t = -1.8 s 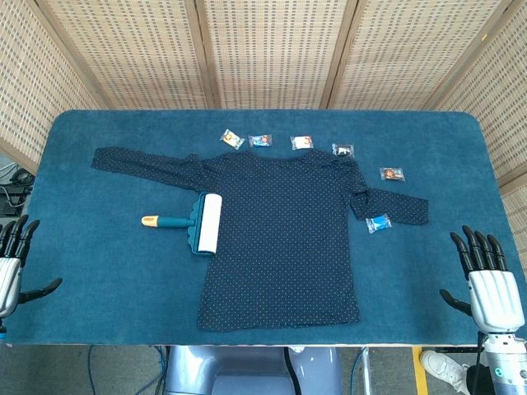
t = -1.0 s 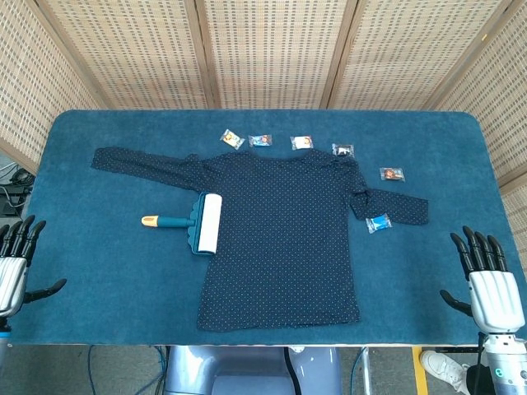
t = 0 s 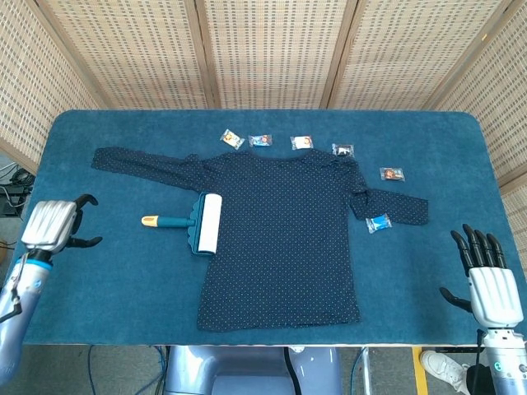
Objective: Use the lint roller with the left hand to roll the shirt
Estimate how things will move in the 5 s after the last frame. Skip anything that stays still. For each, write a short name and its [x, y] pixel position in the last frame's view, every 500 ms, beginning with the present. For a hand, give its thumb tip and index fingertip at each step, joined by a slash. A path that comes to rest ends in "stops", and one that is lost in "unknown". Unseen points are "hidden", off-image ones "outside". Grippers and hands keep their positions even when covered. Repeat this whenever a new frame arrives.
teal lint roller with white roll: [196, 223] [196, 223] [196, 223] [196, 223] [196, 223] [196, 223] [198, 223] [197, 221] [195, 216] [204, 219] [211, 225]
left robot hand: [102, 239]/[97, 204] [131, 228]/[128, 205] [150, 225]/[149, 206] [163, 227]/[163, 208] [171, 229]/[172, 212] [173, 231]/[174, 214] [176, 231]/[177, 216] [173, 229]/[175, 215] [170, 226]/[174, 211] [177, 225]/[184, 212] [177, 210]/[183, 209]
right robot hand: [440, 288]/[452, 231] [445, 286]/[460, 229] [448, 285]/[465, 228] [452, 284]/[471, 227] [457, 282]/[479, 225] [458, 281]/[482, 224] [459, 281]/[483, 224] [459, 281]/[484, 224] [460, 281]/[486, 223] [462, 280]/[490, 223] [465, 279]/[496, 222]

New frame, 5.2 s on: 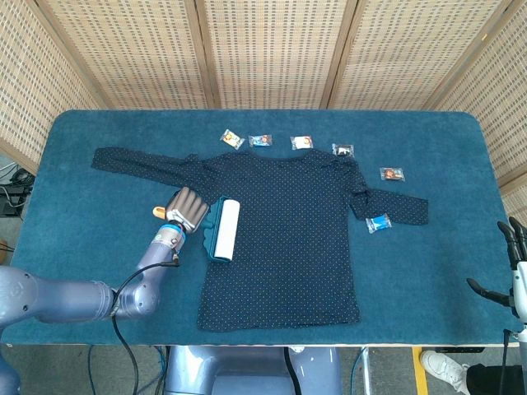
teal lint roller with white roll: [212, 226] [227, 232] [245, 236] [244, 239] [219, 240] [220, 245] [248, 249] [233, 245] [217, 230] [182, 223] [170, 226]
left robot hand: [174, 199]/[178, 206] [194, 200]/[197, 209] [217, 202]/[219, 213] [218, 205]/[220, 216] [192, 206]/[193, 218] [194, 210]/[194, 221] [223, 215]/[223, 226] [208, 211]/[208, 222] [183, 212]/[183, 211] [155, 227]/[156, 215] [140, 230]/[148, 200]
right robot hand: [467, 279]/[498, 222] [471, 277]/[506, 221] [475, 277]/[512, 221] [476, 277]/[513, 221] [473, 278]/[510, 221] [472, 278]/[509, 221] [474, 277]/[512, 221] [473, 278]/[509, 221] [469, 278]/[504, 221] [469, 278]/[503, 221] [461, 280]/[491, 224]

